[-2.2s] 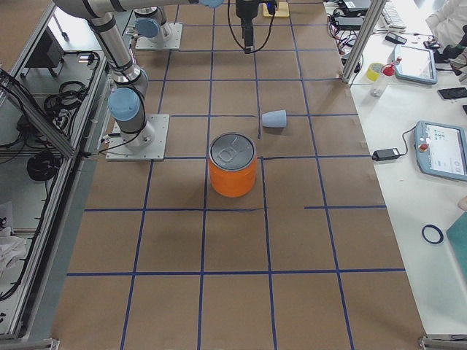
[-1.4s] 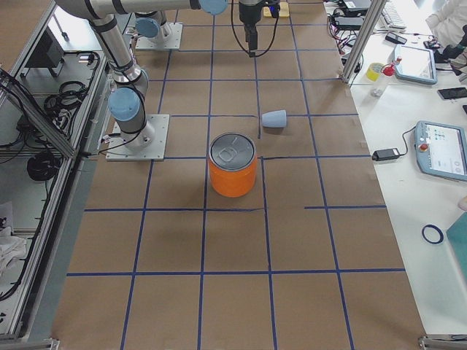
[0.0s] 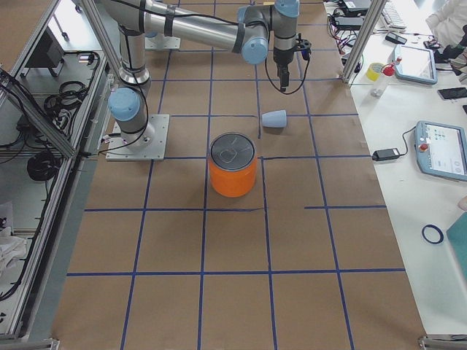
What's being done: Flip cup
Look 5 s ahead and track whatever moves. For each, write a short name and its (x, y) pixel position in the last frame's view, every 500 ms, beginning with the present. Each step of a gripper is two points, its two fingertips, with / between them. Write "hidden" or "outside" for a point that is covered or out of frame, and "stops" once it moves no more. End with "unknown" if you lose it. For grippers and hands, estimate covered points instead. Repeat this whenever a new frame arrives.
light blue cup: (274, 120) (274, 120) (274, 120) (274, 120) (274, 120) (274, 120) (274, 121) (273, 121) (273, 116) (273, 110) (269, 97)
robot's right gripper: (283, 89)/(285, 104) (284, 104)/(283, 118) (281, 109)/(281, 123) (278, 111)/(281, 125) (279, 113)/(283, 127) (280, 117)/(283, 132) (280, 118)/(281, 132) (281, 118)/(280, 131) (280, 121)/(280, 131) (280, 117)/(280, 122) (276, 97)/(277, 101)

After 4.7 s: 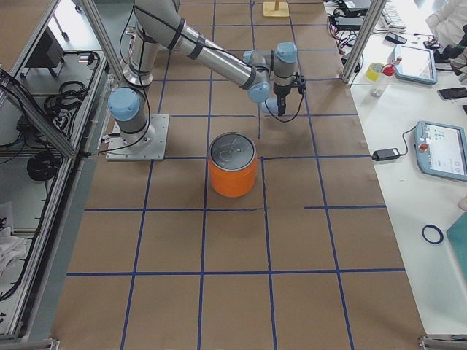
light blue cup: (273, 106) (265, 89) (260, 76) (257, 73) (255, 70) (255, 68) stops
robot's right gripper: (279, 108)/(280, 113) (271, 87)/(273, 91) (262, 73)/(266, 76) (257, 71)/(262, 73) (252, 69)/(257, 69) (251, 69)/(256, 69) (254, 66)/(259, 66) (254, 68)/(259, 67) (254, 68)/(259, 68) (253, 69)/(259, 68) (249, 68)/(262, 67)

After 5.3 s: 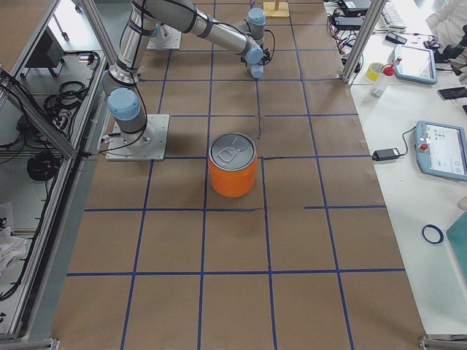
light blue cup: (256, 66) (256, 66) (256, 66) (256, 66) (256, 66) (256, 66) (256, 66) (257, 64) (259, 63) (267, 54) (282, 33)
robot's left gripper: outside outside outside outside (253, 2)/(255, 8) (252, 29)/(255, 31) (257, 51)/(259, 50) (259, 58)/(263, 54) (259, 61)/(260, 60) (270, 50)/(271, 50) (289, 24)/(289, 24)
robot's right gripper: (247, 67)/(262, 66) (247, 66)/(263, 65) (248, 60)/(265, 59) (253, 60)/(270, 63) (252, 52)/(271, 59) (248, 39)/(263, 50) (251, 38)/(259, 52) (253, 37)/(256, 52) stops

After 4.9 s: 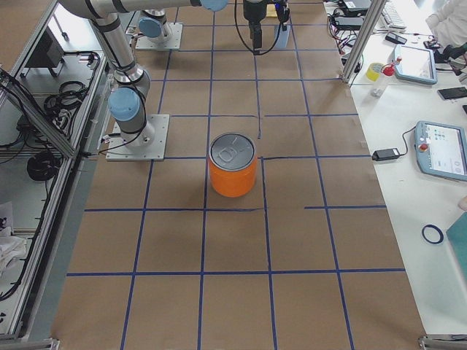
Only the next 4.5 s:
light blue cup: (281, 36) (285, 21) (285, 22) (284, 24) (282, 25) (281, 26) stops
robot's left gripper: (286, 29)/(287, 29) (286, 21)/(286, 21) (285, 23)/(285, 24) (283, 26)/(283, 26) (281, 26)/(281, 27) (281, 28)/(281, 28) (282, 22)/(281, 28) (278, 4)/(277, 13) outside outside

